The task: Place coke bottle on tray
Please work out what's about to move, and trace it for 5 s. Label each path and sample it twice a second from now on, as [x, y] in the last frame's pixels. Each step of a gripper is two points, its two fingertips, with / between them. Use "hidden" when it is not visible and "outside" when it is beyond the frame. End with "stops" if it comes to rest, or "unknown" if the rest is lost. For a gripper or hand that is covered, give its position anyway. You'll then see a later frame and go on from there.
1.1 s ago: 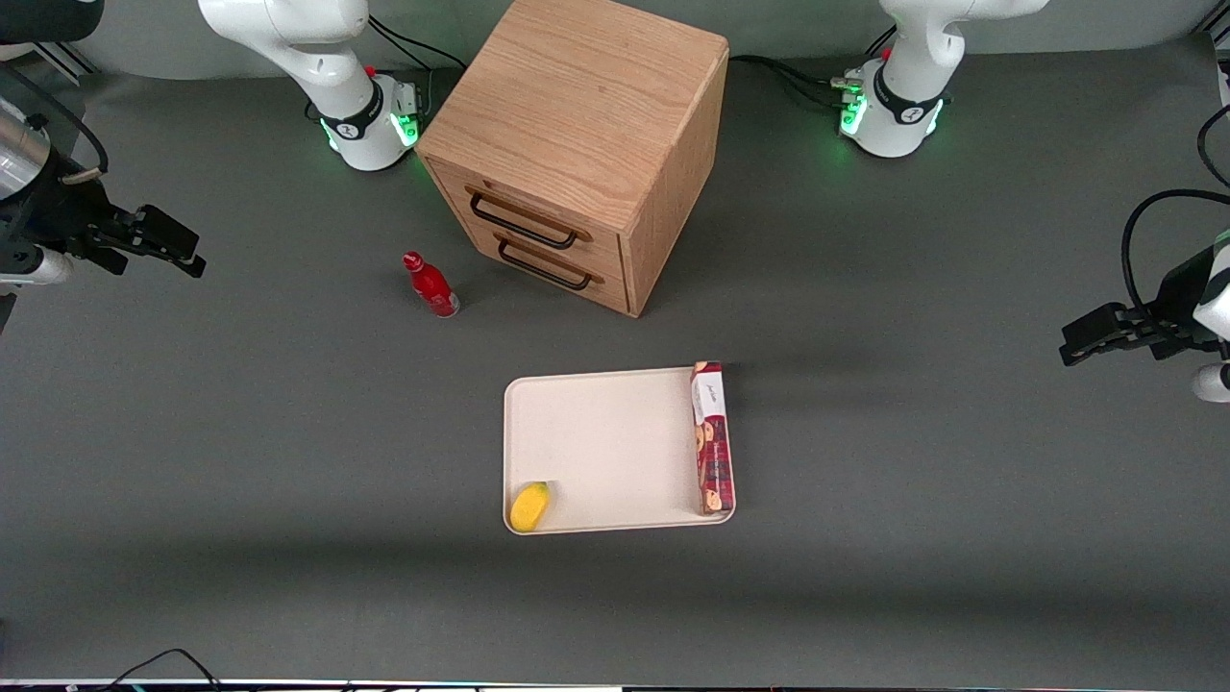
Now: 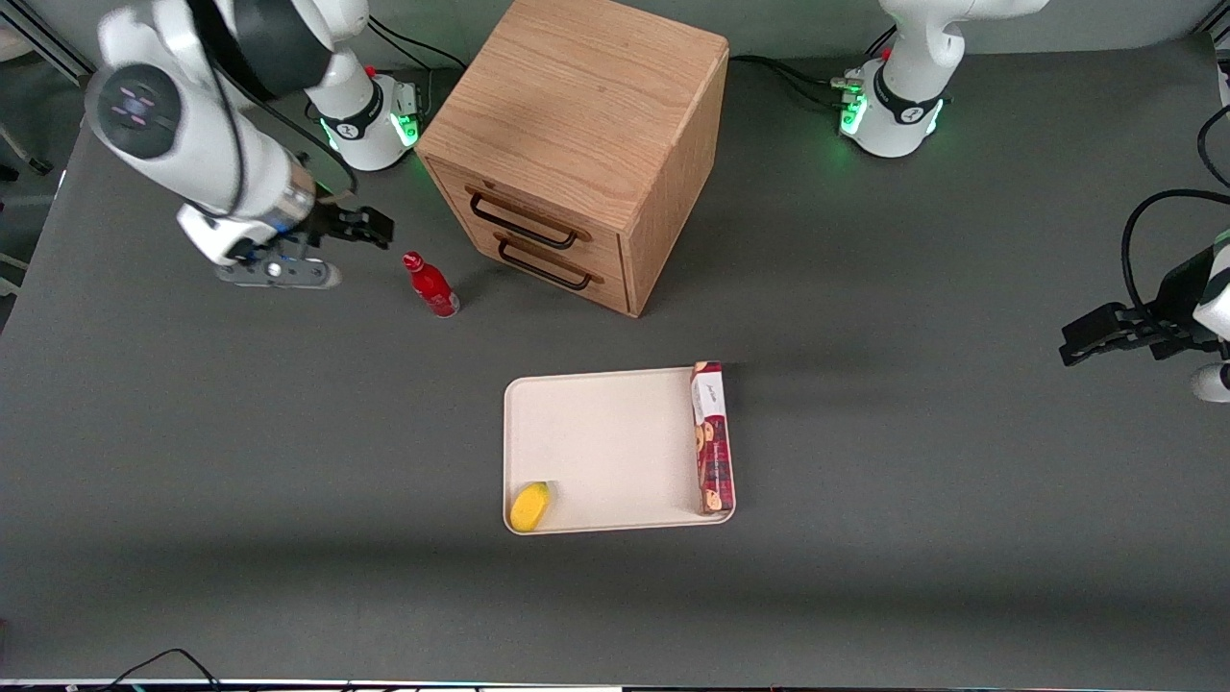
red coke bottle: [432, 284] [432, 284] [432, 284] [432, 283] [429, 279] [393, 268] [386, 279] [498, 376] [521, 419] stops
left gripper: [388, 244]/[392, 225] [404, 252]/[409, 234] [420, 260]/[425, 244] [430, 262]/[435, 248] [429, 253]/[433, 243] [385, 226]/[391, 207] [369, 233]/[371, 206] [504, 357]/[506, 347] [535, 413]/[539, 402] [543, 420]/[547, 408] [517, 412]/[525, 392]

